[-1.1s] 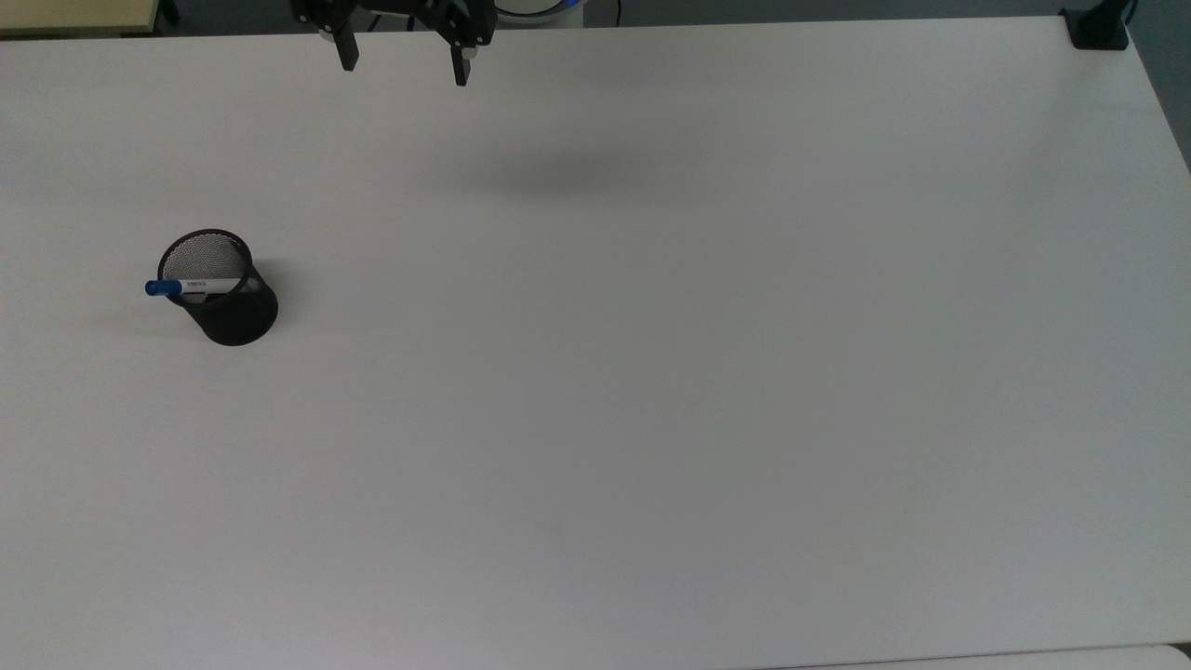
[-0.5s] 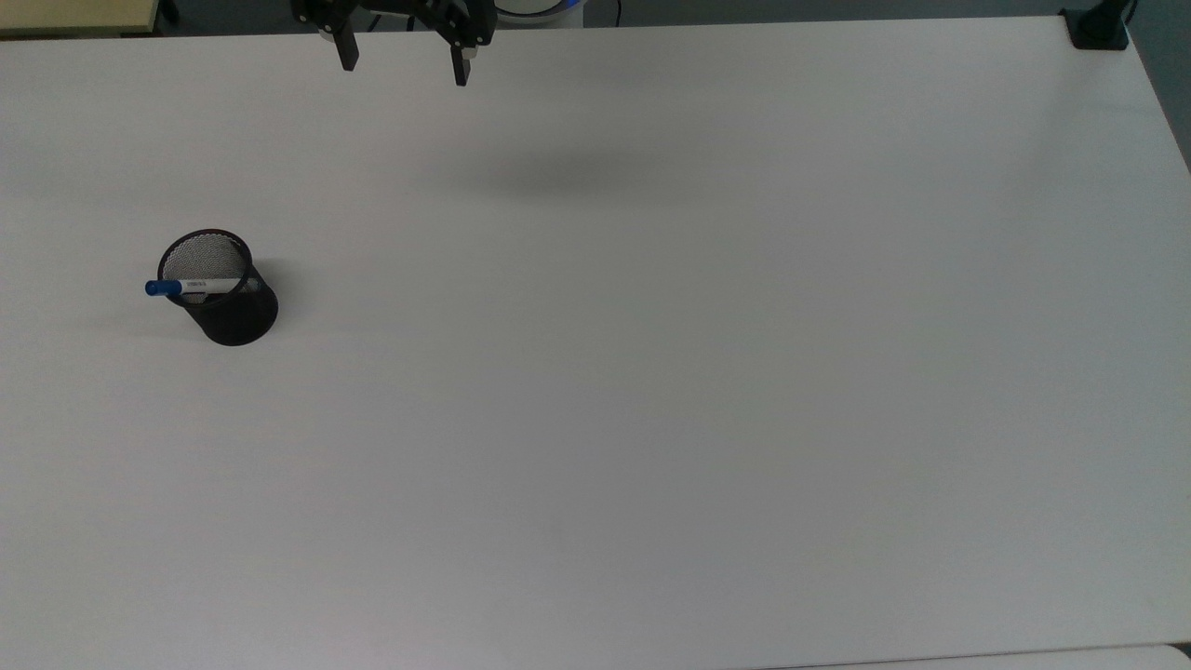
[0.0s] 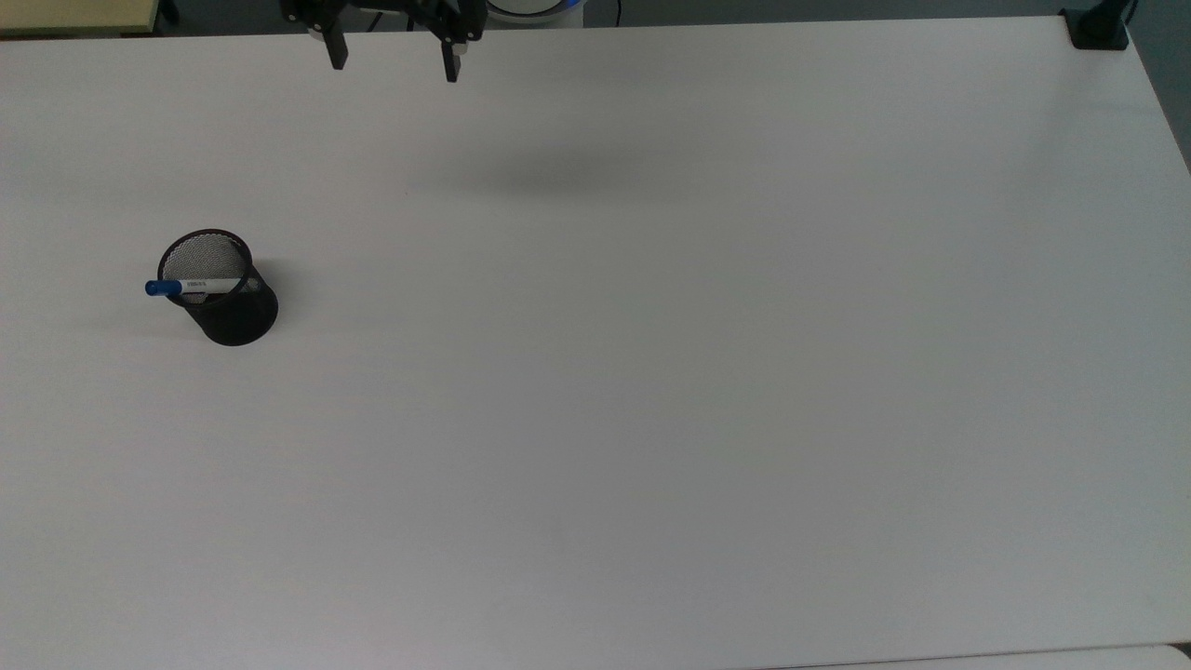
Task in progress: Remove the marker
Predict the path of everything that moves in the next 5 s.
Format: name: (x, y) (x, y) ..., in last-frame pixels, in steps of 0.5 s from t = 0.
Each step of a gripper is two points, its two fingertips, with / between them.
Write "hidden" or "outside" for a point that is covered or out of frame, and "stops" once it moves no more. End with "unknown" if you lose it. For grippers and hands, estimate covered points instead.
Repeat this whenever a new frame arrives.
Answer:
white marker with blue cap: (201, 287) (201, 287) (201, 287) (201, 287) (197, 285) (167, 261) (216, 157) (371, 161) (450, 226) (463, 266) (454, 285)
black mesh pen cup: (218, 287) (218, 287) (218, 287) (218, 287) (216, 291) (186, 267) (193, 255) stops
gripper: (344, 64)/(447, 73) (225, 80)/(331, 77) (135, 178)/(233, 198) (108, 248)/(186, 276) (125, 289)/(170, 307) (115, 283)/(132, 291) (140, 174)/(160, 180) (362, 216)/(382, 217) (435, 290)/(453, 290) (451, 320)/(476, 319) (418, 309)/(501, 308)

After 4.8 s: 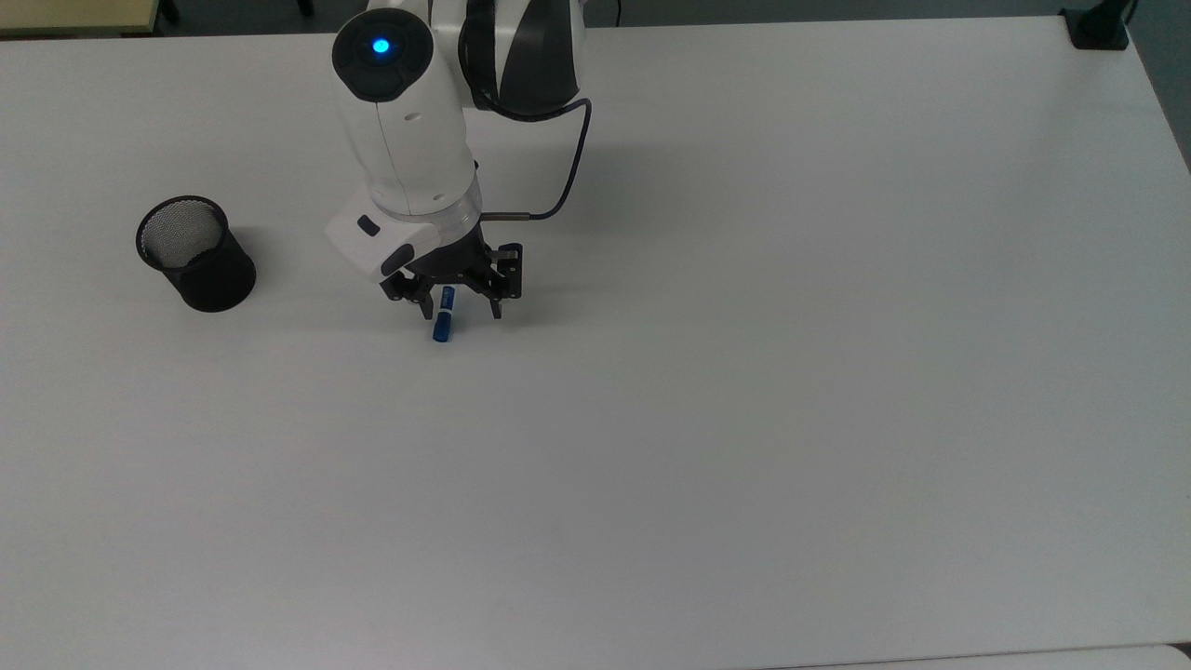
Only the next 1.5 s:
gripper: (432, 317)/(493, 316) (396, 243)/(488, 243) (374, 61)/(473, 73) (347, 13)/(448, 25)

